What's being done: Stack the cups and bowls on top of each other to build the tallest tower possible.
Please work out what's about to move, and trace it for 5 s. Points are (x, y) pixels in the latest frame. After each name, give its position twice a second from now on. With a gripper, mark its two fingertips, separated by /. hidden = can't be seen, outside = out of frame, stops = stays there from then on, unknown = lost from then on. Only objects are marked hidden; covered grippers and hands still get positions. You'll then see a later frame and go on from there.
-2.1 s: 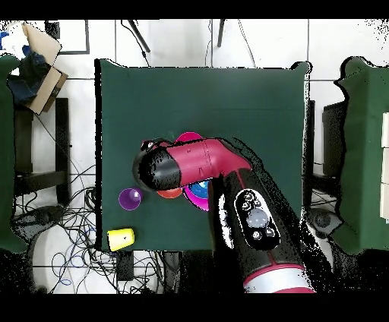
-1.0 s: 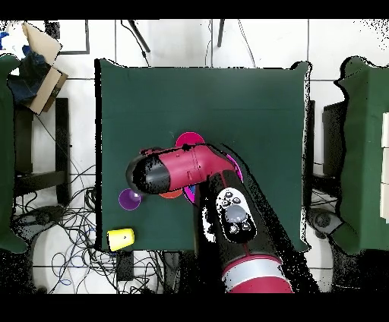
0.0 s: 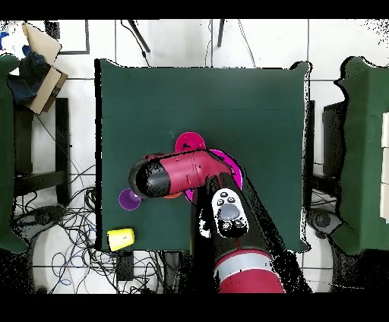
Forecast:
gripper: (162, 159)/(174, 159) (165, 159)/(177, 160) (164, 159)/(177, 160) (164, 160)/(176, 162) (158, 165)/(170, 166) (157, 167)/(168, 168) (161, 169)/(173, 170) (162, 171)/(173, 172) (158, 172)/(169, 173) (156, 171)/(167, 172) (154, 172)/(165, 173)

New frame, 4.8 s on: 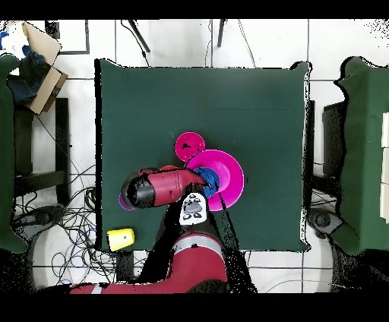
small red bowl: (170, 182) (170, 182) (170, 181) (171, 180) (172, 179) (173, 177) (173, 175) (172, 171) (169, 169) (169, 175) (175, 175)
gripper: (156, 171)/(167, 173) (150, 173)/(161, 174) (149, 177)/(160, 178) (152, 175)/(160, 176) (160, 173)/(160, 173) (160, 172)/(160, 172) (161, 168)/(161, 168) (158, 162)/(158, 162) (155, 159)/(155, 159) (155, 166)/(155, 166) (164, 166)/(164, 166)

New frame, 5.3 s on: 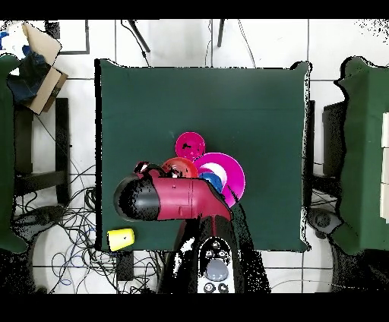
small red bowl: (179, 175) (183, 175) (196, 173) (205, 173) (199, 174) (191, 175) (188, 179) (188, 182) (189, 182) (189, 188) (199, 199)
gripper: (165, 166)/(165, 166) (166, 165)/(166, 165) (183, 162)/(183, 162) (191, 163)/(191, 163) (183, 165)/(183, 165) (174, 166)/(174, 166) (172, 172)/(172, 172) (172, 174)/(172, 174) (173, 177)/(173, 177) (174, 179)/(174, 179) (180, 198)/(180, 198)

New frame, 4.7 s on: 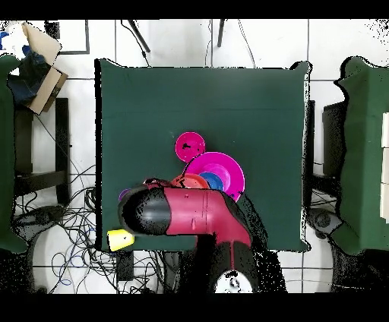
small red bowl: (189, 192) (206, 204) (216, 191) (216, 183) (213, 187) (212, 185) (210, 185) (208, 186) stops
gripper: (174, 187)/(174, 187) (188, 194)/(188, 194) (200, 176)/(200, 176) (198, 174)/(198, 174) (197, 179)/(197, 179) (195, 177)/(195, 177) (193, 178)/(193, 178) (191, 180)/(191, 180) (191, 181)/(191, 181) (190, 179)/(199, 182) (193, 178)/(205, 182)

